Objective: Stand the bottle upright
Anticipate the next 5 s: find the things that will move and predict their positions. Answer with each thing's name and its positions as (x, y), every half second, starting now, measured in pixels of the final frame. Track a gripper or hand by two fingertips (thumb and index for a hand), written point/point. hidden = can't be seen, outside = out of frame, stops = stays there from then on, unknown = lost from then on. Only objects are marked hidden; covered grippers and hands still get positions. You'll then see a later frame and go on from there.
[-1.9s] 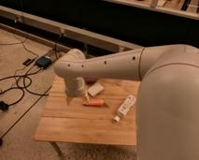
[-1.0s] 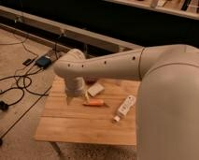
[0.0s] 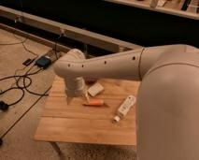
robot's right gripper: (69, 105)/(89, 103) (69, 105)/(89, 103) (69, 105)/(89, 103) (69, 105)/(88, 103) (77, 96)/(95, 99) (83, 93)/(98, 100) (83, 94)/(98, 101) (83, 94)/(98, 101) (83, 94)/(98, 101) (87, 94)/(102, 101) (87, 94)/(102, 101)

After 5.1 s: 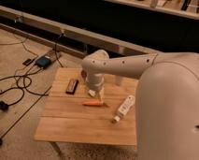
human hand: outside outside outside outside outside outside outside (7, 19)/(7, 24) (19, 16)/(15, 23) outside outside
robot's right gripper: (87, 94)/(102, 101) (87, 94)/(102, 101) (87, 94)/(102, 101) (87, 94)/(102, 101) (92, 92)/(106, 100) (101, 92)/(116, 99) (109, 95)/(125, 103) (117, 100)/(132, 110) (116, 103)/(131, 112) stops

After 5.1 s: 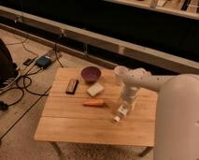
clear plastic bottle with white label: (124, 108) (124, 108) (124, 108) (124, 108) (123, 108) (122, 107) (118, 106) (115, 103) (114, 97) (114, 95) (114, 94)
robot's right gripper: (118, 104)/(132, 112) (118, 104)/(132, 112) (118, 104)/(132, 112) (121, 106)/(129, 110) (124, 108)/(125, 108) (123, 108)/(124, 109) (120, 108)/(121, 108) (116, 103)/(117, 104) (115, 99)/(116, 100) (115, 99)/(116, 100) (114, 98)/(115, 99)

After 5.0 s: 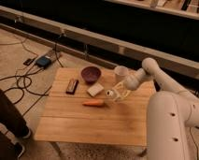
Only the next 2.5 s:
clear plastic bottle with white label: (114, 94) (117, 91) (120, 97) (122, 98) (123, 99) (124, 99)
robot's right gripper: (114, 98)/(115, 99) (117, 96)/(118, 97) (120, 101)/(120, 102) (123, 101)/(123, 103) (122, 100)/(124, 105) (121, 95)/(127, 112)

